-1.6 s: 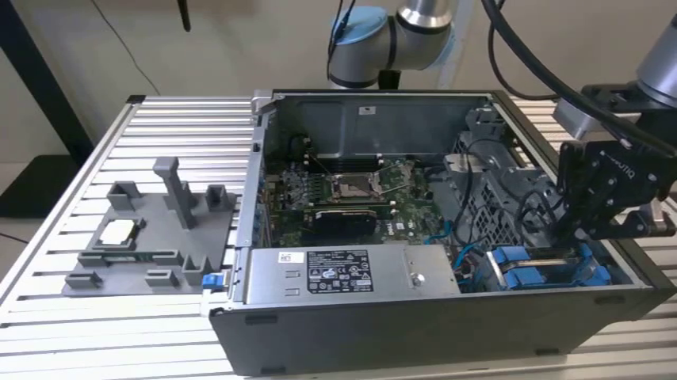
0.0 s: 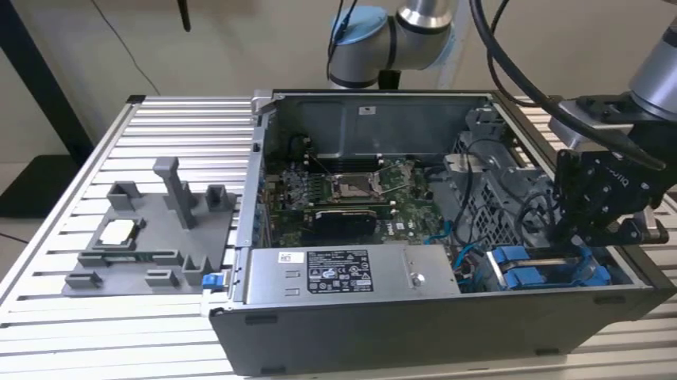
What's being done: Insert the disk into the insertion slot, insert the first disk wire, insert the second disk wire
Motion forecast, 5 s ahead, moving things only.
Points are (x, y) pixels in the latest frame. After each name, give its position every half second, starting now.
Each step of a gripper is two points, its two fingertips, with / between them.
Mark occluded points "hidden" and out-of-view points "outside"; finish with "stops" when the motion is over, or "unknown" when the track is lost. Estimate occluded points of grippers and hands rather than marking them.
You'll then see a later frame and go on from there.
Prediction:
gripper: (559, 243)/(564, 251) (560, 236)/(568, 248) (568, 225)/(577, 236) (577, 213)/(586, 224) (576, 206)/(585, 218) (580, 205)/(589, 216) (581, 198)/(590, 210) (585, 194)/(593, 206) stops

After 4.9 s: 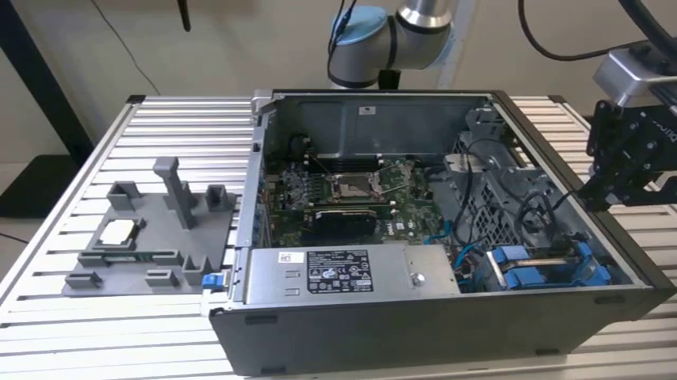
black disk power cable: (551, 207) (550, 205) (549, 203) (548, 202) (548, 202) (546, 202) (544, 201) (538, 199) (534, 199) (531, 199) (528, 200)
gripper: (588, 196)/(596, 207) (586, 193)/(594, 204) (588, 196)/(592, 201) (589, 196)/(592, 201) (590, 198)/(593, 203) (586, 200)/(589, 205) (580, 200)/(583, 204) (571, 201)/(574, 205) (559, 200)/(562, 205) (548, 201)/(551, 205) (548, 203)/(551, 207)

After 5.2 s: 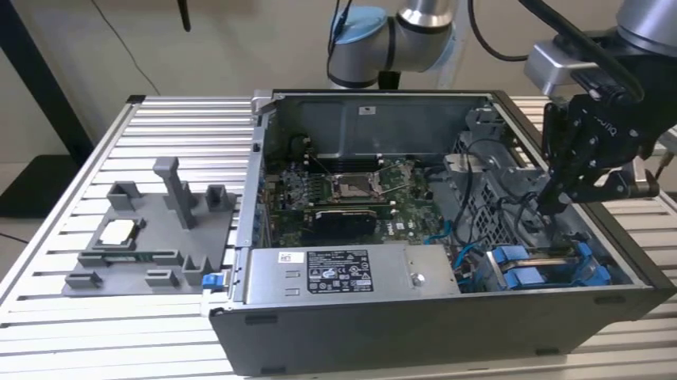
gripper: (549, 205)/(552, 209) (548, 211)/(551, 215) (546, 216)/(549, 220) (545, 222)/(548, 226) (545, 227)/(548, 232) (545, 228)/(548, 232) (545, 228)/(548, 233) (547, 230)/(550, 234) (549, 232)/(552, 236) stops

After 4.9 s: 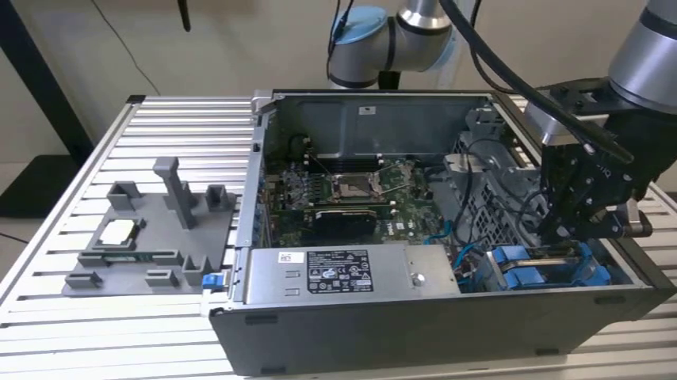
gripper: (548, 235)/(551, 240) (548, 237)/(551, 241) (547, 238)/(550, 243) (546, 240)/(549, 244) (545, 241)/(548, 245) (544, 242)/(547, 247) (543, 237)/(550, 247) (549, 228)/(556, 238) (553, 223)/(560, 233) (556, 218)/(563, 229) (559, 214)/(567, 224)

